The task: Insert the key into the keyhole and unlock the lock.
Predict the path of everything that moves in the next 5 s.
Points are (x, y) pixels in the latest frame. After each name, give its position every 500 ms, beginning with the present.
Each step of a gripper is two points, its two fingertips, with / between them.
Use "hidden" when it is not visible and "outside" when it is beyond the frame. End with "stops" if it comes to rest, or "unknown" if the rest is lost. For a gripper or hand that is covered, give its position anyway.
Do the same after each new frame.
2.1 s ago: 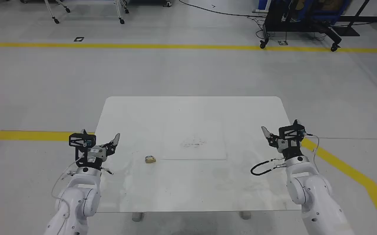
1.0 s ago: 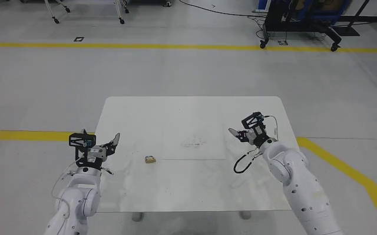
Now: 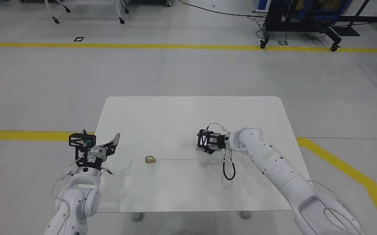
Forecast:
small silver key: (196, 144) (196, 144) (193, 143) (205, 134) (207, 131) (204, 127) (199, 126) (190, 129) (180, 134) (176, 137) (172, 138)
robot's left gripper: (84, 131)/(122, 135) (85, 131)/(122, 135) (84, 131)/(122, 135) (85, 131)/(122, 135) (84, 131)/(122, 135) (115, 129)/(143, 137) (144, 130)/(151, 138) (154, 136)/(143, 142) (168, 138)/(171, 147) (171, 138)/(172, 142) (172, 139)/(173, 140)
robot's right gripper: (197, 151)/(199, 135) (194, 144)/(194, 144) (192, 143)/(192, 143) (205, 133)/(205, 132) (208, 129)/(208, 129) (208, 126)/(208, 126) (205, 120)/(205, 120) (193, 124)/(193, 124) (181, 127)/(181, 127) (177, 132)/(177, 132) (171, 134)/(171, 134)

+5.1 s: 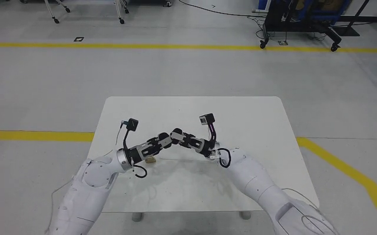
small silver key: (171, 138) (171, 137) (170, 135) (170, 137) (174, 149) (177, 156) (178, 157) (183, 155) (199, 146) (211, 140) (219, 136)
robot's left gripper: (172, 138)/(172, 138) (170, 137)/(170, 137) (167, 133)/(167, 133) (167, 133)/(167, 133) (173, 152)/(173, 152) (177, 155)/(177, 155) (177, 156)/(177, 156) (176, 153)/(177, 154) (159, 141)/(164, 151) (157, 138)/(164, 149) (138, 138)/(154, 165)
robot's right gripper: (170, 134)/(170, 134) (172, 133)/(172, 133) (174, 132)/(171, 132) (181, 134)/(173, 134) (189, 146)/(188, 146) (182, 155)/(183, 154) (179, 156)/(180, 156) (180, 157)/(180, 157) (212, 142)/(212, 142) (222, 139)/(222, 139) (222, 139)/(222, 139)

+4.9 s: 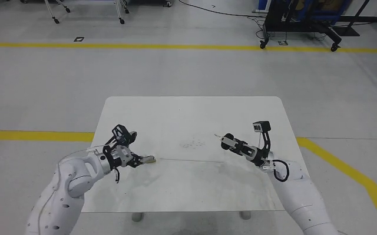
robot's left gripper: (136, 134)/(155, 160) (146, 146)/(154, 164) (150, 153)/(153, 161) (153, 157)/(153, 158) (150, 154)/(154, 162) stops

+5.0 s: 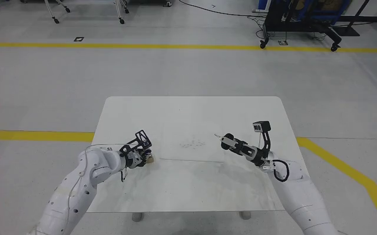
small silver key: (219, 136) (219, 136) (212, 128) (205, 120) (202, 117) (200, 117) (198, 118) (196, 119) (193, 123) (189, 131) (185, 139)
brass padlock: (149, 158) (153, 155) (157, 147) (161, 139) (168, 130) (172, 125) (174, 124) (176, 123) (177, 128) (180, 132) (179, 131)
robot's left gripper: (151, 154)/(151, 154) (155, 151)/(155, 151) (161, 128)/(161, 128) (165, 133)/(165, 133) (177, 123)/(177, 123) (176, 122)/(176, 122) (179, 117)/(179, 117) (181, 119)/(181, 119) (181, 124)/(181, 124) (184, 130)/(184, 130) (183, 128)/(183, 128)
robot's right gripper: (222, 139)/(222, 139) (221, 138)/(221, 138) (212, 122)/(212, 122) (207, 122)/(207, 122) (204, 118)/(204, 118) (204, 118)/(204, 118) (197, 121)/(197, 121) (198, 121)/(198, 121) (196, 127)/(196, 127) (188, 134)/(188, 134) (186, 141)/(186, 141)

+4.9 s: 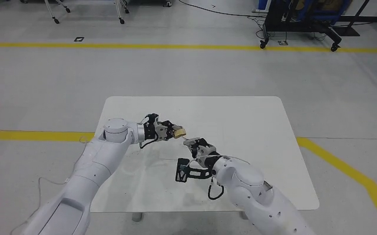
small silver key: (186, 139) (184, 140) (183, 139) (182, 138) (181, 136) (181, 127) (177, 130) (179, 129) stops
brass padlock: (179, 132) (179, 131) (179, 131) (178, 130) (176, 126) (174, 122) stops
robot's left gripper: (183, 129)/(184, 128) (183, 128)/(183, 128) (183, 128)/(184, 128) (184, 127)/(184, 127) (181, 123)/(181, 123) (178, 117)/(178, 116) (177, 113)/(177, 113) stops
robot's right gripper: (187, 140)/(187, 140) (184, 140)/(184, 140) (184, 140)/(184, 140) (183, 138)/(183, 138) (183, 136)/(183, 136) (184, 124)/(184, 124) (179, 131)/(179, 131) stops

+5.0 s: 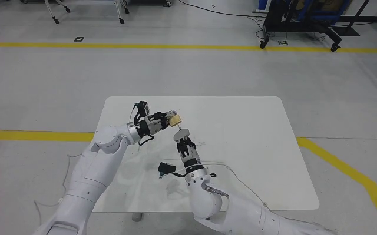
small silver key: (180, 127) (181, 126) (178, 127) (175, 129) (177, 128) (171, 133) (174, 136) (175, 135) (172, 137) (170, 142) (170, 145)
brass padlock: (174, 119) (177, 118) (172, 117) (173, 119) (172, 120) (169, 120) (170, 124) (172, 125) (171, 126) (168, 131) (168, 130)
robot's left gripper: (177, 113)/(177, 113) (178, 114)/(178, 114) (176, 112)/(176, 112) (176, 113)/(176, 113) (176, 114)/(175, 114) (174, 114)/(174, 113) (174, 118)/(174, 118) (176, 120)/(176, 120) (176, 121)/(176, 120) (173, 126)/(173, 126) (174, 126)/(174, 125)
robot's right gripper: (181, 129)/(180, 129) (180, 129)/(180, 128) (177, 131)/(177, 131) (174, 132)/(174, 132) (177, 131)/(177, 131) (170, 135)/(170, 135) (173, 139)/(173, 139) (174, 138)/(174, 138) (170, 140)/(169, 140) (168, 146)/(168, 146) (169, 150)/(169, 150)

